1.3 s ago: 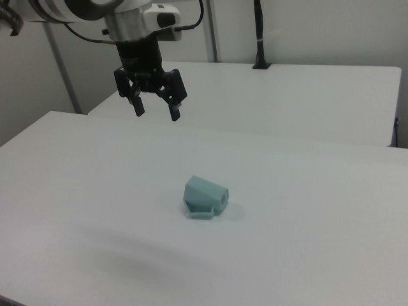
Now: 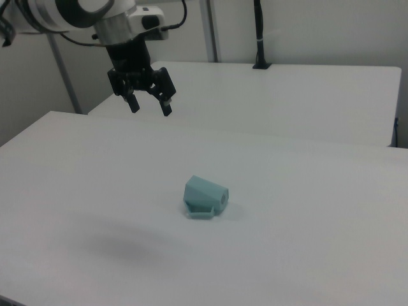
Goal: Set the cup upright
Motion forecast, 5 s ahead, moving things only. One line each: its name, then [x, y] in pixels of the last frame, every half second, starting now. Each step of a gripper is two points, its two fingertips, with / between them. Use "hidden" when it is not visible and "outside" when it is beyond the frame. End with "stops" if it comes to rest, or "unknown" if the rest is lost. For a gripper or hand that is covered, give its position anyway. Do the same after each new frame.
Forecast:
teal cup with handle: [206, 197] [206, 197] [206, 197] [206, 197] [206, 197] [206, 197] [206, 197] [206, 197] [207, 198] [204, 196] [185, 182]
gripper: [167, 112]/[138, 109] [162, 126]/[140, 130] [164, 149]/[147, 162] [173, 167]/[157, 184] [184, 177]/[171, 193] [192, 175]/[180, 191] [202, 178]/[190, 192] [203, 181]/[200, 185] [204, 182]/[202, 185] [204, 182]/[202, 185] [194, 176]/[193, 178]

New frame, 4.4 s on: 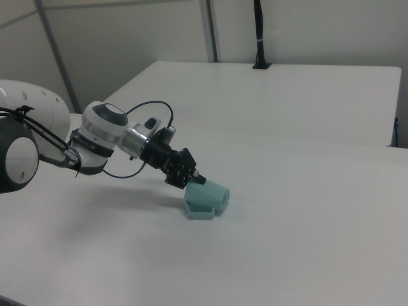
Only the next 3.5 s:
teal cup with handle: [207, 198] [188, 184] [169, 169] [156, 166] [149, 168] [151, 182] [151, 190] [151, 189]
gripper: [204, 182]/[202, 185] [196, 178]/[194, 181] [177, 153]/[176, 154] [154, 153]/[153, 153] [161, 167]/[160, 167] [163, 182]/[162, 182] [165, 187]/[160, 184] [165, 177]/[144, 167]

